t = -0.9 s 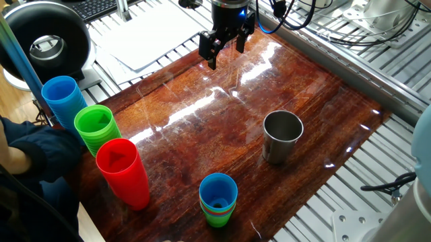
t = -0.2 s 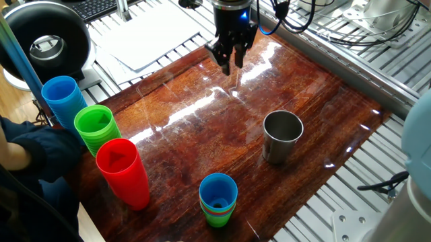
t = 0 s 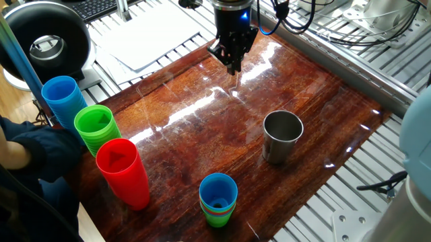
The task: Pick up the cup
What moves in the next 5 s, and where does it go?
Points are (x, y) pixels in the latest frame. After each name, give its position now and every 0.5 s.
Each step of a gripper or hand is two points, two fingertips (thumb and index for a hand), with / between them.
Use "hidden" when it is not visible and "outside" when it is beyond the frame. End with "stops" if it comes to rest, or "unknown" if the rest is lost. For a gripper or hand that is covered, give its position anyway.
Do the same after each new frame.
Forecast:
stainless steel cup: (281, 136) (281, 136) (281, 136) (281, 136) (275, 133) (236, 105) (209, 87) stops
human hand: outside outside (164, 241)/(178, 241) (209, 179)/(220, 185) (252, 126)/(265, 137) (230, 95)/(243, 105) (204, 79)/(216, 86) (153, 152)/(169, 150) (157, 215)/(166, 217) (167, 234)/(172, 239) (167, 233)/(172, 239)
gripper: (235, 71)/(235, 71) (239, 72)/(239, 72) (246, 72)/(246, 72) (255, 74)/(255, 74) (266, 71)/(266, 71) (267, 69)/(267, 69) (255, 69)/(255, 69) (256, 72)/(256, 71) (254, 72)/(254, 72) (242, 64)/(247, 56) (221, 64)/(226, 50)

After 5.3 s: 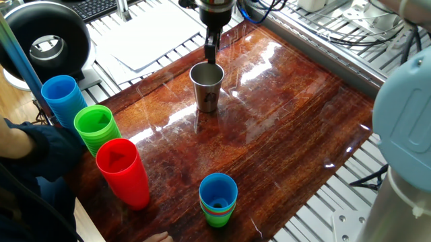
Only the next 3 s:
stainless steel cup: (207, 86) (207, 86) (206, 87) (206, 87) (218, 80) (232, 78) (236, 81)
gripper: (213, 62)/(216, 49) (207, 67)/(210, 54) (204, 73)/(207, 64) (206, 72)/(206, 72) (220, 61)/(221, 61) (236, 59)/(236, 58) (238, 59)/(238, 59)

